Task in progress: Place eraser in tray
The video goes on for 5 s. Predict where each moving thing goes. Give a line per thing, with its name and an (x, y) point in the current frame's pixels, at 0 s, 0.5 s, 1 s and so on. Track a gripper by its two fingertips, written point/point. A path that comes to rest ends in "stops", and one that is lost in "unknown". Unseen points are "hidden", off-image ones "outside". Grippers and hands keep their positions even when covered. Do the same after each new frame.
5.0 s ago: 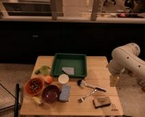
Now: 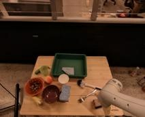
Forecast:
robot's right gripper: (105, 112)/(96, 95) (105, 112)/(95, 96) (105, 112)/(95, 96) (105, 113)/(95, 97) (106, 113)/(95, 98) (106, 113)/(95, 98) (106, 111)/(97, 95) (105, 110)/(98, 96) (102, 106)/(100, 101) (102, 104)/(101, 103) (101, 104)/(100, 102)

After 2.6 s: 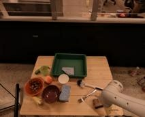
rectangular whiteboard eraser: (102, 102) (102, 102) (102, 102) (102, 104) (101, 104) (101, 104) (101, 104) (102, 105) (102, 106) (103, 108) (103, 109)
robot's right gripper: (106, 112)/(96, 97) (106, 111)/(97, 95) (104, 109)/(98, 97) (102, 105)/(101, 102) (101, 104)/(101, 103) (101, 105)/(99, 101) (105, 110)/(98, 95) (106, 112)/(97, 95) (106, 114)/(97, 97) (106, 114)/(96, 98) (107, 113)/(94, 99)

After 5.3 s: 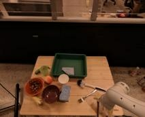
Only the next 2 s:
rectangular whiteboard eraser: (103, 110) (102, 109) (102, 109) (101, 107) (101, 105)
robot's right gripper: (107, 114)/(95, 99) (107, 114)/(93, 102) (103, 111)/(96, 106) (101, 108)/(100, 107) (101, 105)/(100, 104)

